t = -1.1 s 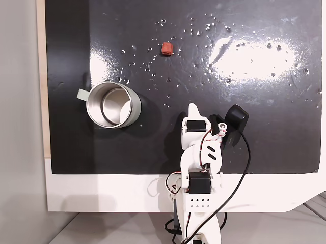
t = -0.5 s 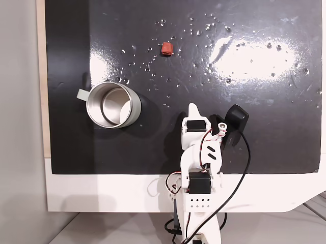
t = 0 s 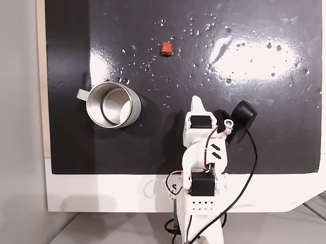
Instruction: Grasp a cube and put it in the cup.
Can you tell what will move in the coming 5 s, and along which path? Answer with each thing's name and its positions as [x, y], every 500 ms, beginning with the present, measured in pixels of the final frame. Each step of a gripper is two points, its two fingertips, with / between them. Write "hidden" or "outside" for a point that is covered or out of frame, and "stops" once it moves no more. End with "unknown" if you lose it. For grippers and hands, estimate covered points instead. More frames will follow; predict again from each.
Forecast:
gripper: [197, 98]/[197, 98] [188, 57]/[188, 57] [174, 41]/[174, 41] [167, 40]/[167, 40] [161, 43]/[161, 43] [161, 43]/[161, 43] [170, 44]/[173, 21] [170, 52]/[173, 29] [171, 54]/[173, 33] [168, 58]/[170, 38] [167, 59]/[168, 41]

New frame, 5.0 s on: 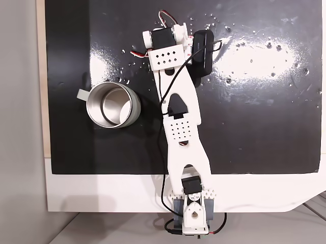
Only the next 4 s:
gripper: [167, 59]/[168, 41] [167, 60]/[167, 52] [166, 51]/[166, 42] [168, 37]/[169, 26] [158, 40]/[158, 30] [132, 67]/[129, 58] [124, 92]/[119, 85] [118, 106]/[113, 99] [116, 108]/[100, 91]

